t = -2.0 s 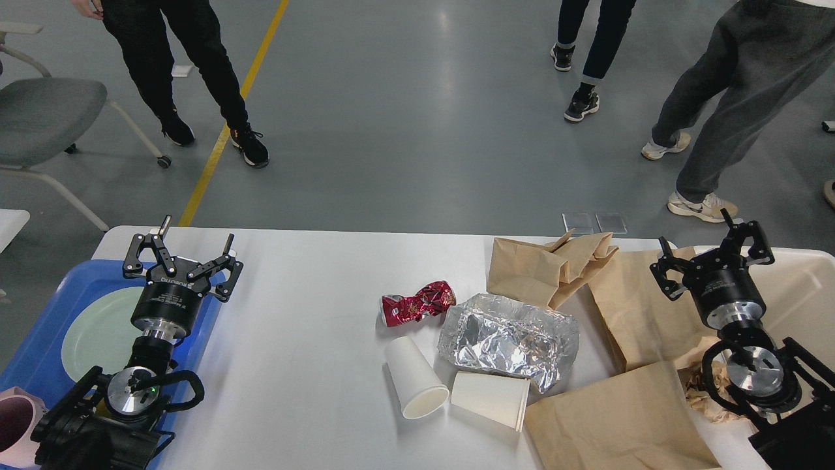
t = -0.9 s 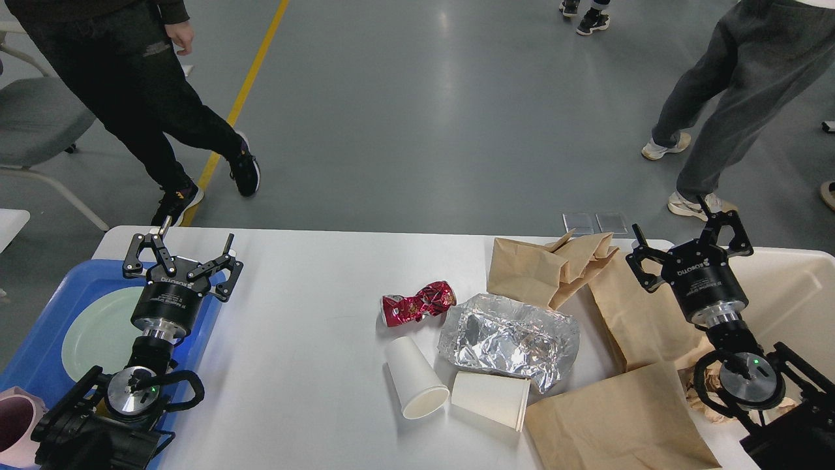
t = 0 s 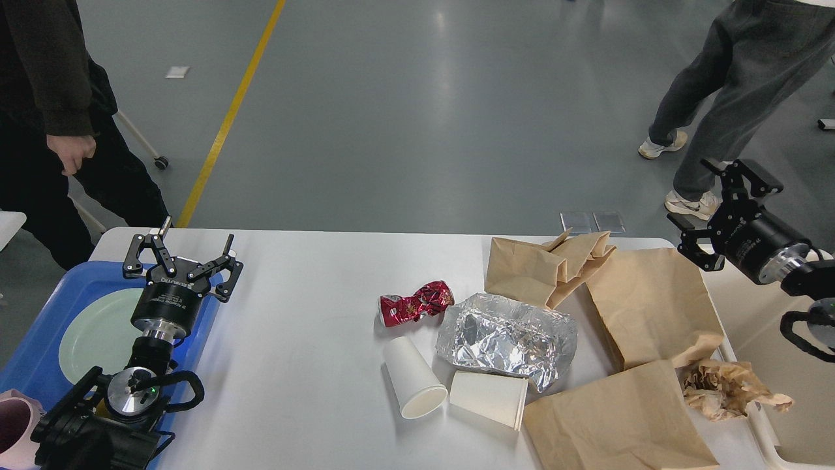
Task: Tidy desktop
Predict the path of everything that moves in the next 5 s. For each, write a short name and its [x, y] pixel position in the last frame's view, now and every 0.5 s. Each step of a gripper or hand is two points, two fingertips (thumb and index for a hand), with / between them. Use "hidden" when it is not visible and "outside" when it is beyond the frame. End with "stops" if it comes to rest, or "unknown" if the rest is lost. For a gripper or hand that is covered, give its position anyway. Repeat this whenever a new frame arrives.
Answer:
folded brown paper bag: [548, 269] [548, 269] [548, 269] [548, 269] [548, 269] [548, 269] [548, 269] [548, 269] [541, 268] [536, 263] [561, 214]
hand on the right: [65, 171]/[73, 174] [111, 115]/[118, 122] [70, 148]/[77, 153] [68, 145]/[76, 149] [70, 143]/[78, 146] [70, 138]/[78, 144] [65, 136]/[74, 141] [63, 103]/[70, 108] [103, 81]/[110, 89] [136, 63]/[144, 73] [95, 90]/[102, 95]
robot's right gripper: [693, 160]/[666, 210] [607, 207]/[649, 240] [612, 267]/[681, 273] [621, 237]/[699, 255] [561, 240]/[611, 268] [552, 238]/[584, 277] [544, 251]/[570, 295] [542, 250]/[559, 295] [544, 278]/[544, 278] [556, 267]/[556, 267] [573, 201]/[573, 201]

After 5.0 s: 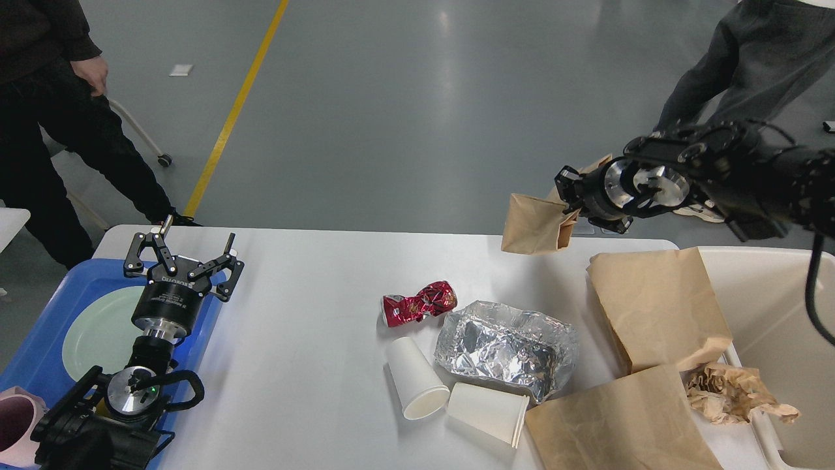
folded brown paper bag: [553, 213] [676, 226] [758, 262] [821, 343] [820, 403] [807, 427] [802, 444] [809, 457] stops
robot's right gripper: [570, 206]/[570, 206] [692, 198]/[692, 198] [797, 222]/[797, 222] outside outside [804, 398]/outside [807, 391]/outside [808, 343]/outside [724, 242]/[806, 248] [619, 280]/[705, 277] [632, 360]/[707, 366]

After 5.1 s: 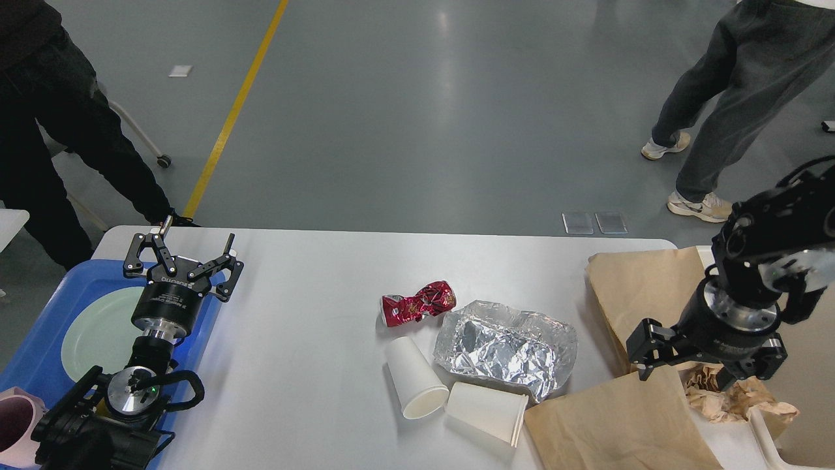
large brown paper bag: [621, 426] [621, 426] [619, 430] [625, 439] [632, 438] [652, 412] [708, 333] [766, 276] [823, 311] [789, 369] [788, 384]
hand on the right: outside outside [141, 89]/[153, 99] [119, 82]/[130, 91] outside outside outside outside outside outside outside
robot's right gripper: [640, 372]/[713, 379] [664, 420]/[732, 430] [626, 460]/[680, 469] outside outside [680, 435]/[680, 435] [746, 324]/[746, 324] outside outside [824, 402]/[824, 402] [798, 392]/outside

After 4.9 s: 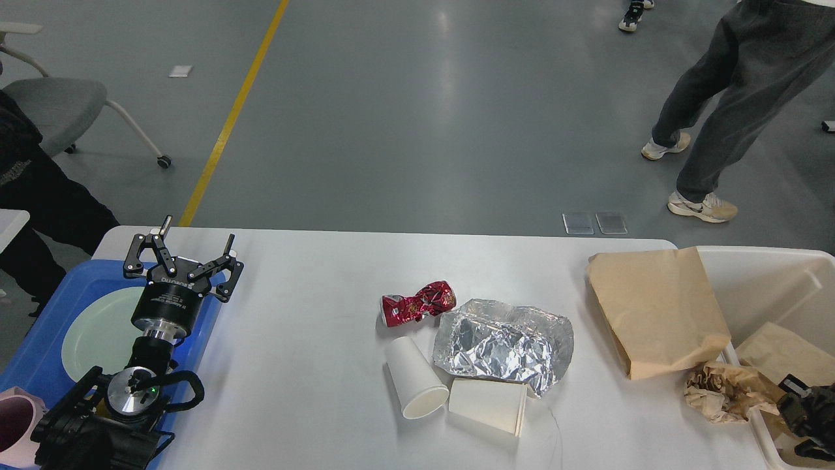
large brown paper bag: [789, 379] [783, 411] [779, 418] stops
large brown paper bag: [658, 311] [658, 311] [658, 311] [658, 311] [658, 311] [658, 311] [658, 311] [658, 311] [658, 311] [651, 315] [638, 323]
hand on the left: outside outside outside [17, 95]/[40, 106] [33, 78]/[57, 87] outside outside outside outside outside outside
hand on the right: outside outside outside [40, 46]/[52, 50] [42, 20]/[52, 23] outside outside outside outside outside outside
robot's right gripper: [800, 391]/outside [804, 387]/outside outside [814, 299]/outside [704, 225]/[791, 232] [671, 233]/[761, 240] [679, 244]/[761, 257] [698, 272]/[759, 286] [682, 297]/[731, 308] [673, 303]/[722, 312] [659, 336]/[663, 337]

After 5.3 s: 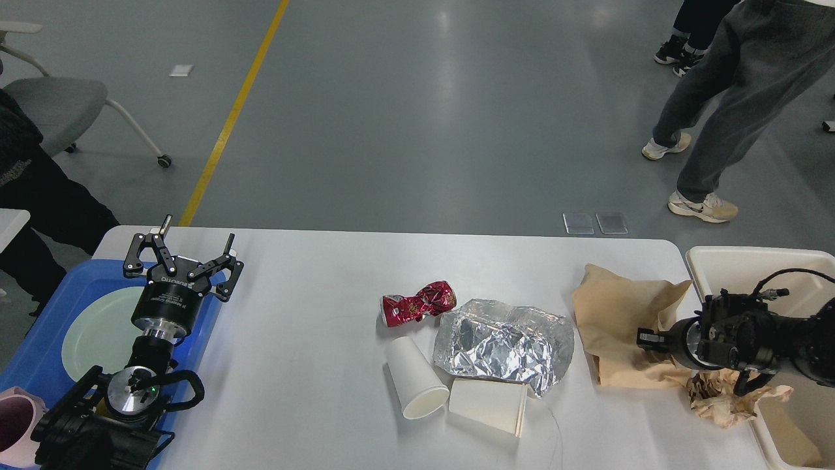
large brown paper bag: [631, 328] [639, 316] [658, 283] [716, 254] [791, 272] [802, 339] [796, 378] [793, 398] [791, 407] stops
robot's right gripper: [657, 347]/[657, 347] [646, 345]/[646, 345] [671, 303]/[671, 303] [753, 288]/[753, 288] outside outside [813, 397]/outside [826, 382]/outside outside [826, 319]/outside [750, 275]/[833, 298]

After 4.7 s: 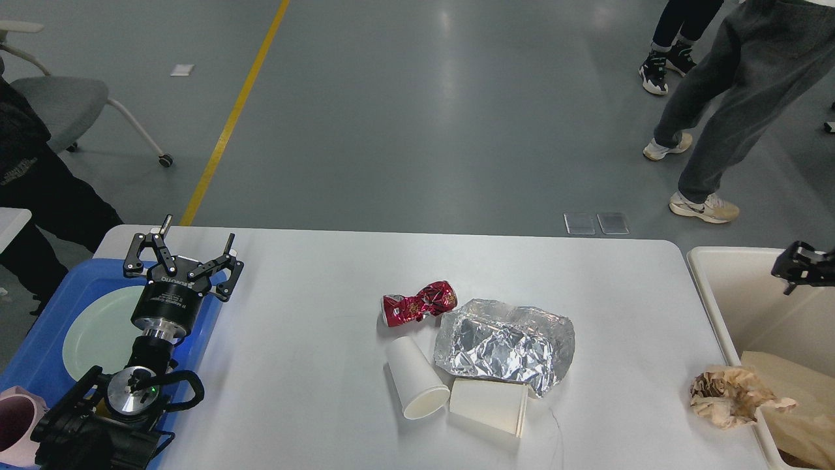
crumpled brown paper: [735, 394] [735, 394] [735, 394] [735, 394] [735, 394] [732, 396] [730, 397] [727, 398] [739, 384] [761, 328] [801, 289]
robot's right gripper: [797, 294]/outside [725, 277]/[811, 296] [715, 264]/[801, 286] [713, 337]/[785, 362] [694, 385]/[755, 414] [682, 387]/[737, 417] [692, 399]/[715, 412] [699, 408]/[699, 408] [707, 385]/[707, 385] [719, 326]/[719, 326] [780, 287]/[780, 287]

